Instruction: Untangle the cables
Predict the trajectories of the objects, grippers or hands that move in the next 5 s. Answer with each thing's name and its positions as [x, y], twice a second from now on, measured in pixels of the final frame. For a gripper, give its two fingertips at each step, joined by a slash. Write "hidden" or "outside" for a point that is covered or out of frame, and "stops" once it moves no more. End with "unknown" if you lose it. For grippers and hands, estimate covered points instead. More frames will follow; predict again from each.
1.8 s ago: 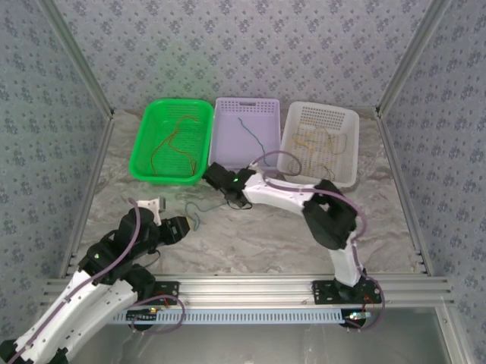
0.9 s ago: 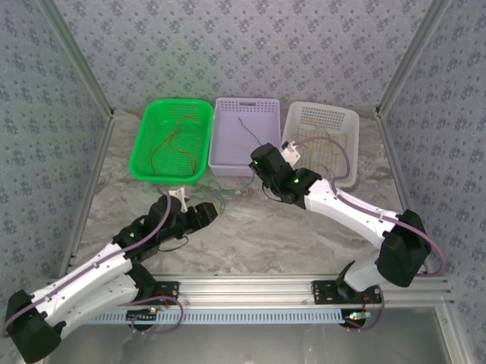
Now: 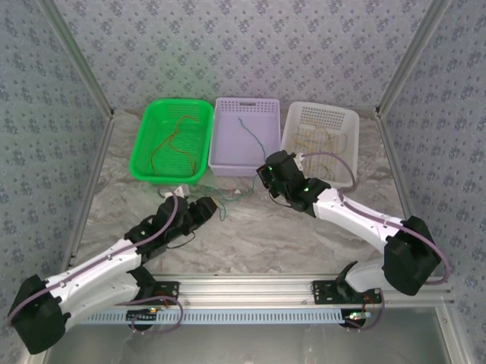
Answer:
green cable: [231, 196] [231, 196] [232, 195] [233, 193] [233, 194] [236, 193] [243, 190] [260, 182] [263, 173] [247, 154] [245, 146]
robot's left gripper: [208, 209]/[215, 203] [217, 205]/[224, 201] [221, 207]/[228, 204] [218, 207]/[226, 204] [221, 208]/[230, 206] [223, 207]/[232, 206] [224, 210]/[226, 210] [232, 221]/[233, 221] [214, 196]/[215, 196] [227, 190]/[227, 190] [233, 180]/[233, 180]
robot's right gripper: [262, 170]/[262, 170] [261, 170]/[261, 170] [263, 169]/[263, 169] [266, 168]/[266, 168] [263, 169]/[263, 169] [267, 166]/[267, 166] [277, 167]/[277, 167] [291, 143]/[292, 144] [313, 154]/[313, 154] [318, 148]/[327, 159] [254, 165]/[266, 173]

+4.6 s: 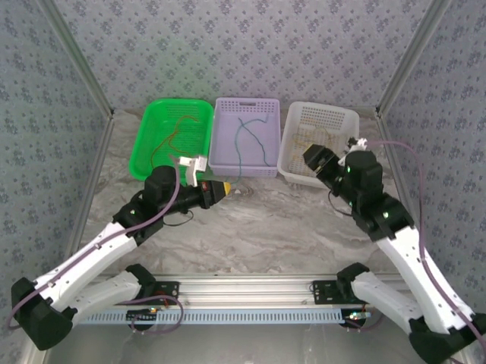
green cable: [241, 149] [246, 145] [251, 142] [254, 137] [258, 137] [250, 144] [244, 148] [242, 149] [243, 147] [249, 145] [255, 142]
robot's left gripper: [229, 186]/[229, 186] [233, 178]/[234, 178] [236, 182]/[237, 182] [250, 192]/[250, 192] [227, 194]/[237, 196] [236, 193]/[243, 192] [248, 190]/[255, 190] [251, 185]/[255, 185] [241, 178]/[241, 178] [230, 181]/[232, 180] [246, 180]/[255, 179]
robot's right gripper: [308, 150]/[318, 160] [245, 163]/[255, 174] [241, 164]/[241, 165] [252, 158]/[252, 159] [259, 153]/[260, 153] [256, 159]/[256, 159] [250, 165]/[250, 165] [249, 164]/[249, 164] [262, 163]/[262, 163] [267, 155]/[267, 155] [260, 157]/[260, 157]

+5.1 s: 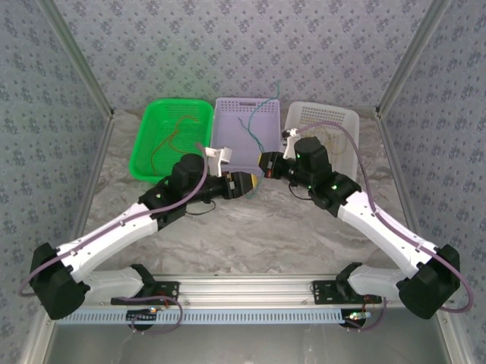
green cable: [257, 141] [262, 141] [266, 142] [266, 136] [271, 100] [258, 117] [251, 125] [248, 130] stops
robot's left gripper: [247, 180]/[256, 180] [247, 180]/[247, 180] [216, 182]/[216, 181] [208, 184]/[207, 184] [172, 189]/[177, 175] [182, 190]/[197, 184] [169, 196]/[189, 195] [170, 196]/[190, 196] [164, 196]/[183, 192] [154, 196]/[171, 186] [148, 202]/[166, 188]
robot's right gripper: [259, 158]/[260, 158] [261, 156]/[261, 156] [261, 153]/[261, 153] [254, 149]/[254, 150] [268, 106]/[269, 106] [261, 126]/[262, 126] [256, 137]/[257, 137] [253, 140]/[262, 143] [268, 126]/[279, 129] [274, 139]/[287, 143] [317, 170]/[345, 178]

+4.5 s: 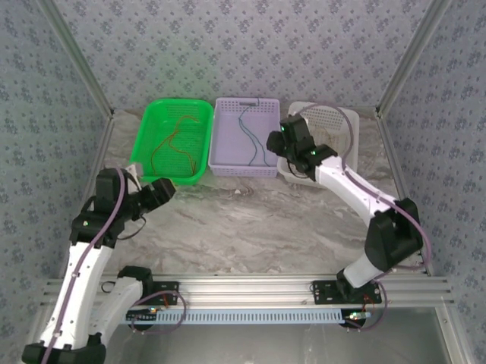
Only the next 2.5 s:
white plastic basket: [320, 145] [320, 145] [320, 145] [319, 142] [318, 138] [318, 134]
robot's left gripper: [154, 196]/[172, 186] [148, 202]/[166, 187] [134, 209]/[155, 192] [125, 209]/[150, 198] [128, 188]/[154, 181] [131, 178]/[156, 173]
robot's right gripper: [274, 138]/[287, 143] [316, 169]/[345, 177] [340, 194]/[370, 204] [338, 188]/[367, 195] [332, 179]/[358, 183] [326, 171]/[352, 173]

